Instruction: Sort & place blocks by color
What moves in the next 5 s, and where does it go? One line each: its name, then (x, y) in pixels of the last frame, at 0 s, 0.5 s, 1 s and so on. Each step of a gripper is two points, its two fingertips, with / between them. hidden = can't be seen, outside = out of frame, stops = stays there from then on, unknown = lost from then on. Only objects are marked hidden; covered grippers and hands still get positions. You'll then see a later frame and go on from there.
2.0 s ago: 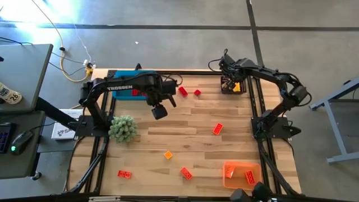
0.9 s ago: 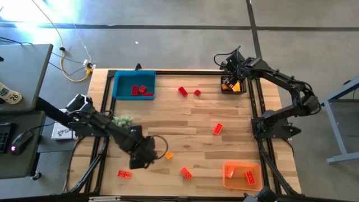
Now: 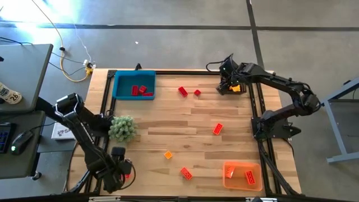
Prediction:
orange rectangular brick: (125, 175) (125, 175) hidden hidden hidden hidden hidden hidden (175, 108) stops
robot's left gripper: (122, 165)/(120, 175) (122, 169)/(120, 179) (123, 169)/(121, 178) (123, 170)/(122, 176) (127, 170)/(126, 175) (140, 152)/(140, 156) (155, 127)/(156, 130) (172, 108)/(172, 112) (174, 105)/(173, 109) (174, 105)/(173, 109) (175, 102)/(173, 109)
robot's right gripper: (222, 86)/(228, 81) (220, 88)/(226, 83) (220, 88)/(226, 83) (220, 88)/(226, 83) (215, 94)/(220, 89) (202, 94)/(206, 91) (194, 100)/(197, 98) (188, 102)/(192, 102) (178, 108)/(182, 108) (174, 109)/(178, 109) (175, 109)/(176, 109)

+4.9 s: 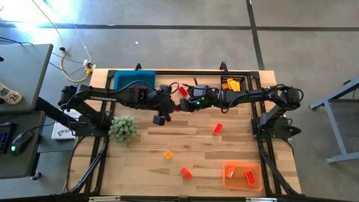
orange rectangular brick: (176, 109) (181, 118) (193, 132) (213, 143) (228, 161) (239, 175) (240, 178) stops
robot's left gripper: (174, 103)/(173, 109) (174, 101)/(173, 109) (175, 101)/(174, 109) (175, 100)/(176, 107) (178, 95)/(182, 102) (179, 95)/(183, 101) (180, 94)/(183, 101) (174, 85)/(178, 92) (161, 76)/(163, 83) (154, 70)/(157, 76) (151, 67)/(155, 73)
robot's right gripper: (175, 108)/(176, 108) (182, 120)/(183, 120) (192, 134)/(194, 133) (215, 145)/(218, 144) (235, 166)/(236, 164) (242, 179)/(243, 176) (241, 180)/(244, 175) (225, 162)/(230, 159) (206, 127)/(211, 126) (191, 94)/(196, 92) (192, 68)/(197, 64)

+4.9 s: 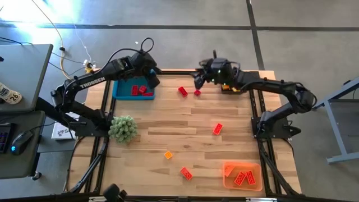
small red square brick: (197, 93) (197, 93) (197, 93) (197, 93) hidden hidden hidden hidden (181, 85) (178, 90) (175, 94)
robot's left gripper: (151, 68)/(156, 73) (148, 64)/(153, 69) (147, 64)/(152, 68) (148, 65)/(153, 69) (149, 65)/(154, 69) (149, 65)/(154, 70) (149, 65)/(154, 70) (154, 70)/(158, 76) (159, 75)/(160, 82) (171, 80)/(170, 88) (176, 89)/(174, 97)
robot's right gripper: (190, 74)/(195, 70) (194, 58)/(199, 53) (195, 81)/(200, 77) (194, 91)/(199, 87) (195, 94)/(200, 90) (196, 96)/(201, 92) (198, 96)/(201, 94) (191, 93)/(193, 91) (182, 90)/(184, 87) (180, 94)/(181, 92) (178, 98)/(179, 96)

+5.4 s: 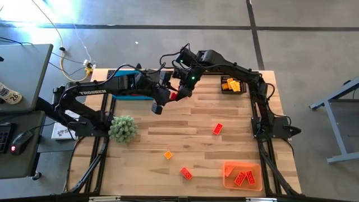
small red square brick: (173, 97) (173, 95) hidden hidden hidden (151, 81) hidden hidden hidden (152, 79) (152, 79)
robot's left gripper: (178, 92)/(176, 100) (178, 95)/(177, 97) (171, 88)/(170, 91) (152, 78)/(152, 81) (145, 78)/(145, 80) (143, 80)/(144, 84) (140, 78)/(143, 84) (145, 80)/(147, 86) (146, 94)/(149, 100) (146, 107)/(148, 114) (143, 115)/(144, 123)
robot's right gripper: (176, 101)/(177, 99) (176, 101)/(177, 99) (177, 92)/(179, 87) (180, 83)/(183, 77) (183, 80)/(187, 75) (193, 90)/(198, 84) (189, 106)/(194, 99) (188, 119)/(194, 110) (187, 131)/(193, 122) (184, 142)/(189, 132) (174, 156)/(180, 146)

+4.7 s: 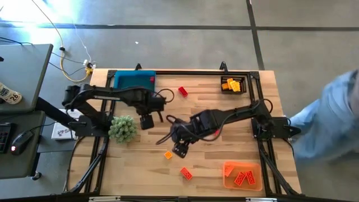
robot's left gripper: (146, 111)/(147, 118) (141, 118)/(142, 125) (140, 120)/(140, 128) (140, 119)/(141, 128) (140, 119)/(141, 127) (140, 118)/(141, 126) (140, 119)/(141, 127) (148, 118)/(148, 126) (151, 113)/(152, 120) (152, 114)/(154, 121) (155, 124)/(157, 132)
robot's right gripper: (179, 147)/(185, 137) (175, 163)/(181, 153) (180, 173)/(187, 164) (182, 177)/(190, 169) (187, 179)/(191, 175) (192, 177)/(194, 174) (201, 174)/(204, 171) (204, 178)/(206, 174) (226, 176)/(228, 173) (239, 176)/(241, 173) (238, 177)/(243, 173)

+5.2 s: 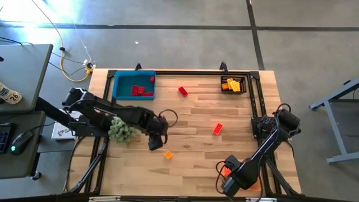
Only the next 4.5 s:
robot's left gripper: (157, 130)/(159, 137) (161, 142)/(163, 149) (166, 146)/(168, 154) (166, 148)/(170, 154) (167, 151)/(171, 157) (166, 154)/(170, 160) (166, 153)/(168, 158) (167, 155)/(167, 159) (169, 154)/(169, 159) (170, 148)/(168, 153)
robot's right gripper: (237, 178)/(244, 173) (232, 173)/(239, 169) (226, 162)/(233, 157) (228, 153)/(233, 147) (226, 149)/(230, 142) (225, 149)/(230, 142) (224, 150)/(230, 144) (220, 152)/(226, 147) (201, 162)/(208, 157) (178, 161)/(183, 158)

